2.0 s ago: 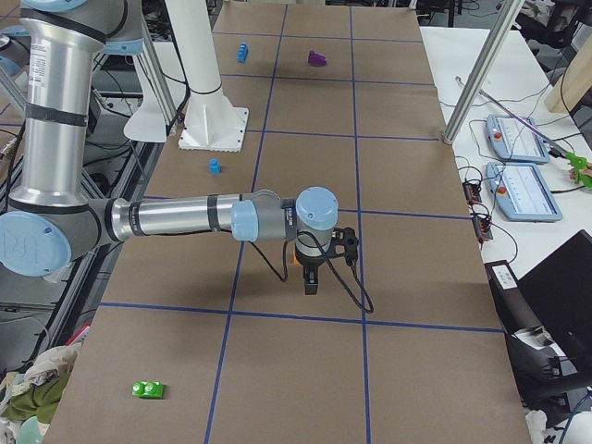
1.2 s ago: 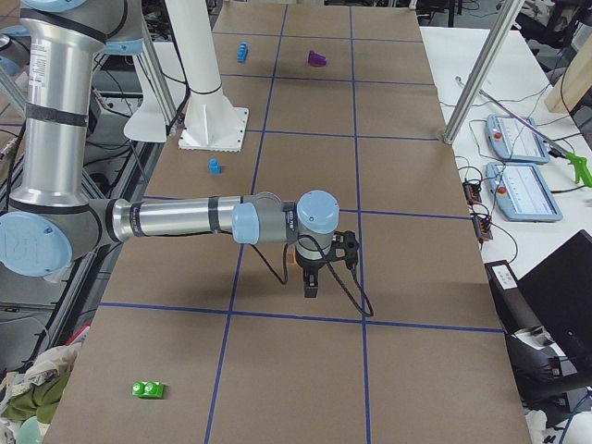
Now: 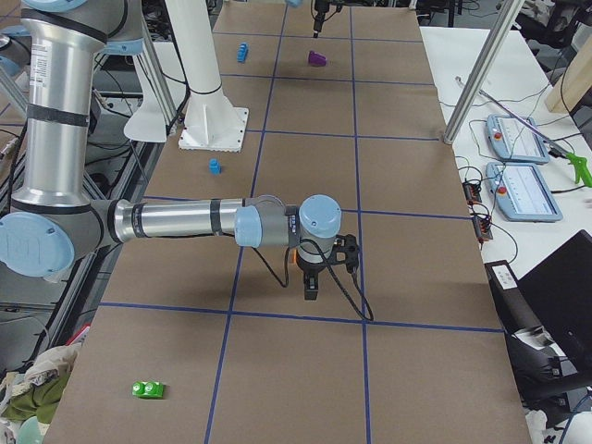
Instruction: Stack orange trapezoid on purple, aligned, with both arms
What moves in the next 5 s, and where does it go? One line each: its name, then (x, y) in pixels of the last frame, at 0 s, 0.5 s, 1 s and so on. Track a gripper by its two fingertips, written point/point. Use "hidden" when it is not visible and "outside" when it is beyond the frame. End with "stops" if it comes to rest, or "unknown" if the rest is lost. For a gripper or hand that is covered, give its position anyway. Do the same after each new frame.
purple trapezoid block: (316, 59) (316, 59) (316, 59) (316, 62) (317, 69) (317, 76) (319, 91) (323, 112) (327, 128) stops
robot's left gripper: (316, 34)/(313, 40) (314, 45)/(310, 52) (313, 51)/(309, 58) (311, 56)/(309, 60) (311, 56)/(310, 59) (313, 67)/(313, 70) (311, 92)/(310, 96) (318, 112)/(317, 117) (318, 126)/(317, 131) stops

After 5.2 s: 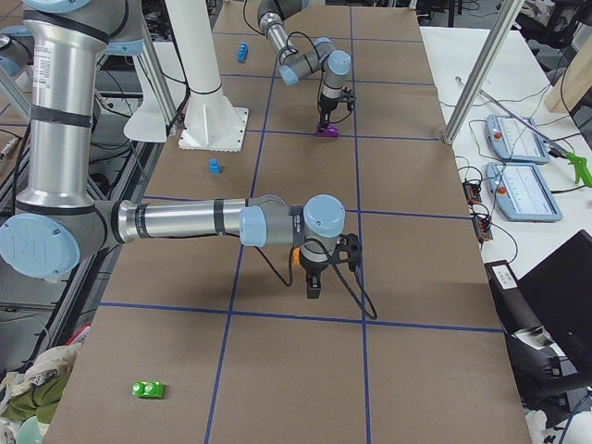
orange trapezoid block: (302, 256) (302, 256) (302, 256) (302, 256) (302, 256) (302, 256) (302, 256) (302, 256) (303, 254) (306, 249) (321, 210)
robot's left gripper: (319, 128)/(319, 133) (318, 129)/(318, 134) (318, 129)/(318, 134) (318, 127)/(318, 135) (323, 110)/(323, 122) (319, 81)/(320, 92) (315, 75)/(317, 85) stops
robot's right gripper: (309, 261)/(311, 292) (309, 261)/(311, 291) (309, 261)/(311, 292) (309, 261)/(311, 292) (311, 255)/(315, 285) (306, 238)/(311, 265) (302, 236)/(304, 261) (299, 245)/(302, 269) (296, 249)/(299, 271) (301, 245)/(303, 254) (314, 211)/(316, 219)

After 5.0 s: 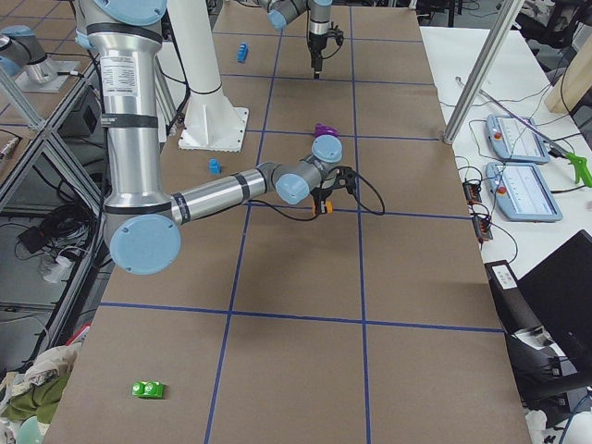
orange trapezoid block: (322, 207) (327, 154) (329, 126) (327, 119) (324, 120) (324, 121) stops
robot's left gripper: (312, 71)/(314, 81) (310, 60)/(309, 70) (312, 49)/(311, 59) stops
robot's right gripper: (316, 208)/(317, 216) (322, 155)/(323, 161) (324, 121)/(324, 127) (323, 116)/(322, 122) (319, 118)/(319, 123) (320, 119)/(320, 125) stops

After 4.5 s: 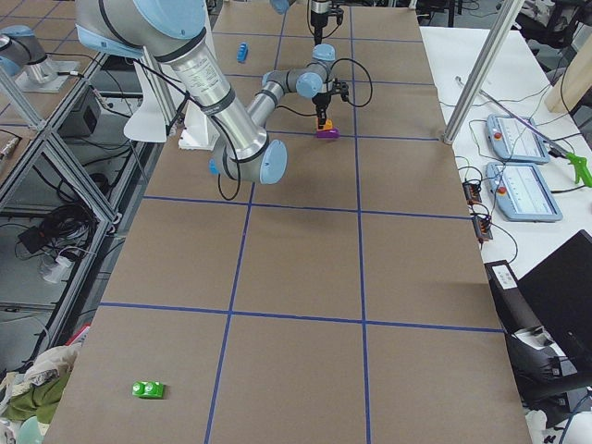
robot's left gripper: (315, 47)/(315, 57) (315, 47)/(315, 57) (315, 47)/(315, 57) (315, 47)/(315, 57) (315, 47)/(315, 57) (316, 47)/(316, 57) (323, 35)/(320, 44) (333, 11)/(328, 19) outside/(331, 6) stops
robot's right gripper: (319, 124)/(320, 129) (319, 124)/(320, 129) (319, 124)/(320, 129) (319, 125)/(320, 130) (319, 123)/(320, 132) (323, 114)/(324, 129) (324, 135)/(325, 153) (329, 191)/(333, 213) (314, 248)/(318, 277) (309, 258)/(311, 289) (309, 258)/(312, 289)

